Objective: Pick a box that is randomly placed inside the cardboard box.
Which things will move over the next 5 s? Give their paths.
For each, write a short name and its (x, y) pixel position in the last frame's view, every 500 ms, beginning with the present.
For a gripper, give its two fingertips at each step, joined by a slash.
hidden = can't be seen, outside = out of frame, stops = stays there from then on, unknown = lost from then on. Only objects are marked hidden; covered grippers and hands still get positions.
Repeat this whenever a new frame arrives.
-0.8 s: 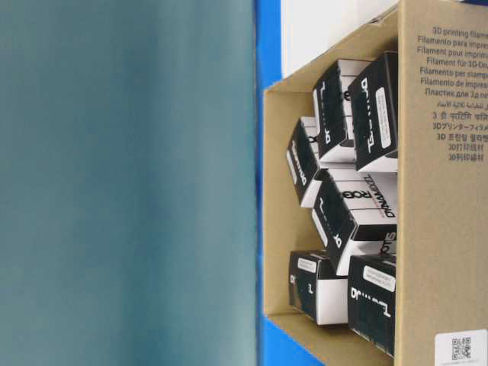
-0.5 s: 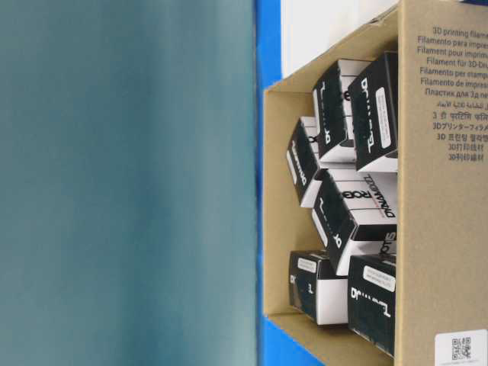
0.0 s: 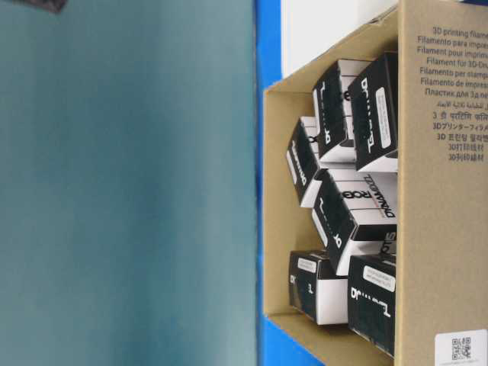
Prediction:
black and white Dynamixel box: (404, 305) (404, 305) (404, 305) (404, 305) (404, 305) (404, 305) (366, 302) (262, 293) (135, 261) (38, 95) (59, 8)
black robot gripper: (64, 2)/(60, 9) (151, 143)/(149, 152) (217, 252)/(216, 262) (256, 297)/(254, 308) (317, 317)/(314, 328) (396, 327)/(392, 343) (380, 312)/(377, 340) (254, 287)/(251, 320) (109, 243)/(106, 277) (16, 78)/(14, 99) (34, 0)/(31, 12)

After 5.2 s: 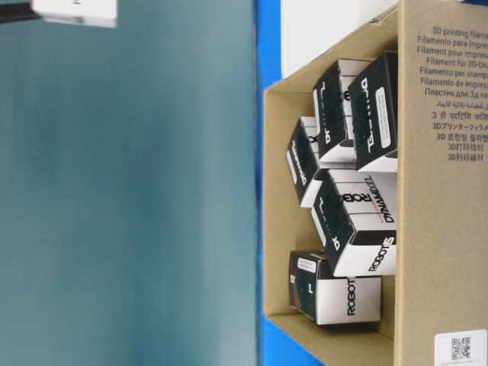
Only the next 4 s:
black and white Dynamixel box: (76, 2) (166, 7) (257, 12) (313, 16) (318, 16) (323, 17) stops
black robot gripper: (49, 0)/(44, 9) (142, 11)/(146, 8) (235, 22)/(249, 7) (277, 35)/(297, 13) (242, 51)/(262, 30) (206, 66)/(227, 47) outside outside outside

